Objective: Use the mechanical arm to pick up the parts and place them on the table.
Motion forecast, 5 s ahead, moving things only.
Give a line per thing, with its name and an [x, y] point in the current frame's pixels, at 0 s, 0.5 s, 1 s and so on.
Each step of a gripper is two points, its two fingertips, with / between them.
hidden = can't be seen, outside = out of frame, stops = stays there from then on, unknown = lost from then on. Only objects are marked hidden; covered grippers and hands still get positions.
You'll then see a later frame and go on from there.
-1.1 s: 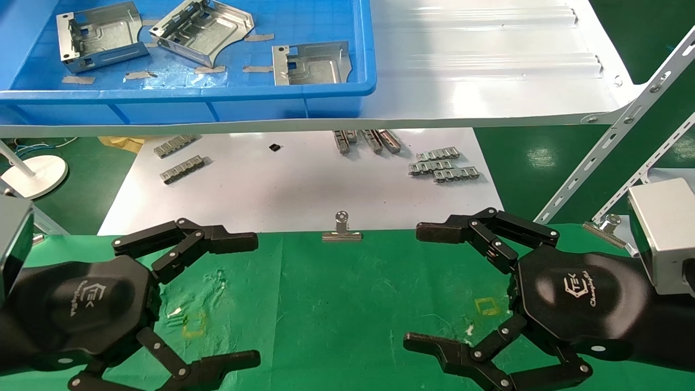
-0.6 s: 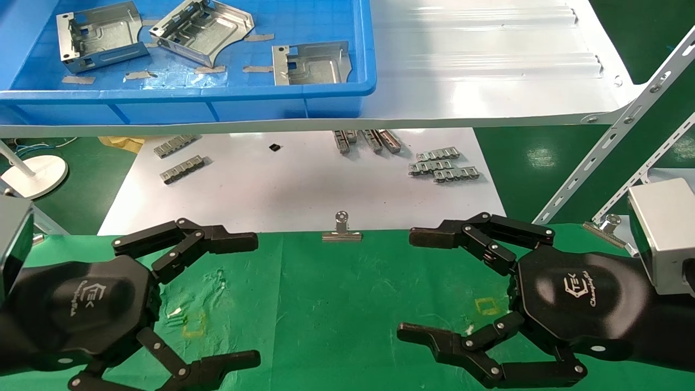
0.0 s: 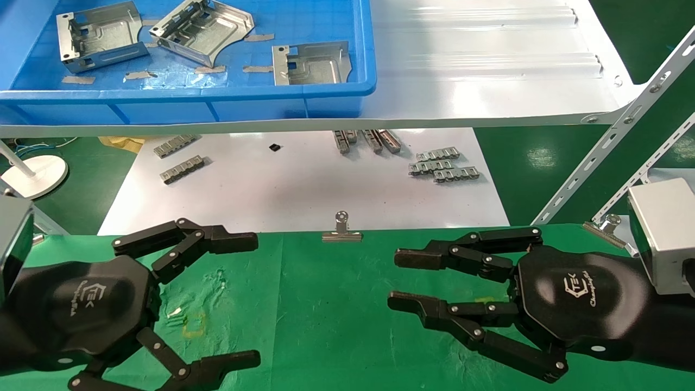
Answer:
silver sheet-metal bracket: [203, 30] [203, 30] [203, 30] [203, 30] [203, 30] [203, 30] [204, 30] [206, 29] [213, 8] [226, 87] [211, 259]
robot's left gripper: [246, 354]/[245, 257] [246, 354]/[245, 256] [251, 236]/[240, 152] [262, 27]/outside [210, 11]/outside [201, 28]/[162, 0] [196, 22]/[166, 2] [189, 13]/[178, 6] outside [214, 45]/[210, 34] [216, 240]/[216, 232]
robot's right gripper: [394, 307]/[398, 256] [391, 287]/[393, 272] [391, 282]/[392, 277] [391, 282]/[392, 277] [391, 282]/[392, 277] [391, 284]/[392, 275] [392, 299]/[396, 262] [400, 326]/[407, 242] [408, 340]/[415, 234] stops

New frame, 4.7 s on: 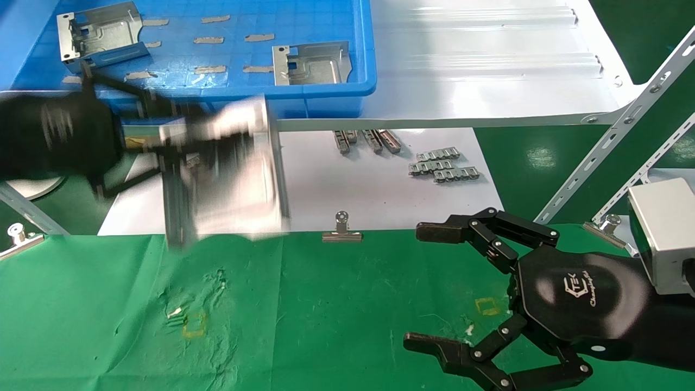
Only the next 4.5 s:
silver sheet-metal bracket: [225, 171] [202, 318] [188, 324] [193, 317] stops
robot's left gripper: [221, 135]/[219, 125] [207, 269]/[208, 262] [196, 290]/[197, 283] [200, 276]/[200, 262] [204, 255]/[195, 225] [207, 261]/[194, 216] [219, 261]/[205, 208] [230, 271]/[218, 210] [240, 306]/[233, 229] [246, 363]/[246, 262]

